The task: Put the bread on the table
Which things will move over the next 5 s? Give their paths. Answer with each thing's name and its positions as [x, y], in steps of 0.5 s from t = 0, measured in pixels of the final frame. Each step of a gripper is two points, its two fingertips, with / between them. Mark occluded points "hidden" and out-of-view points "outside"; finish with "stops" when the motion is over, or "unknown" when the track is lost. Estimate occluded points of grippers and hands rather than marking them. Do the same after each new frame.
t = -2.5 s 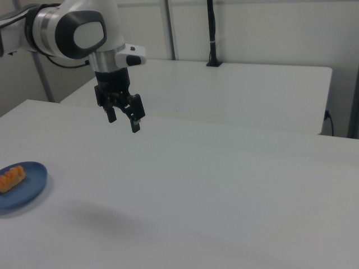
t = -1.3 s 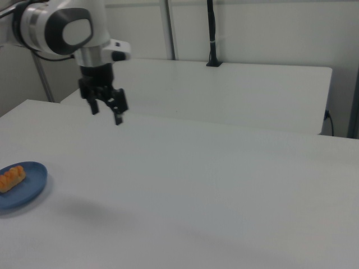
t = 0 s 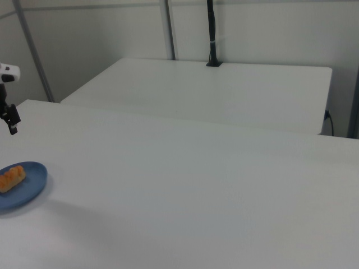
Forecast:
golden bread roll: [10, 179] [10, 179] [10, 179] [10, 179] [10, 179] [10, 179] [10, 179] [11, 179] [11, 177] [10, 173] [25, 158]
gripper: [15, 133]/outside [12, 150]/outside [11, 161]/outside [14, 165]/outside [17, 168]/outside [17, 170]/[1, 162] [18, 174]/[2, 167] [18, 183]/[4, 177] [18, 181]/[12, 178] [16, 175]/[13, 174] [17, 155]/[15, 155]

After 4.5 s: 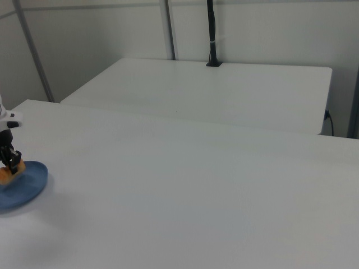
golden bread roll: [10, 172] [27, 157] [43, 142] [81, 159] [117, 179] [122, 189] [126, 199] [129, 205] [129, 206] [125, 205] [124, 206]
gripper: [15, 174]/[12, 173] [18, 154]/[16, 153] [45, 143]/[42, 142] [92, 155]/[89, 154] [124, 180]/[121, 179] [133, 198]/[130, 197] [134, 202]/[131, 201] [135, 203]/[131, 203] [136, 207]/[133, 206] [144, 209]/[125, 205] [149, 207]/[123, 203]

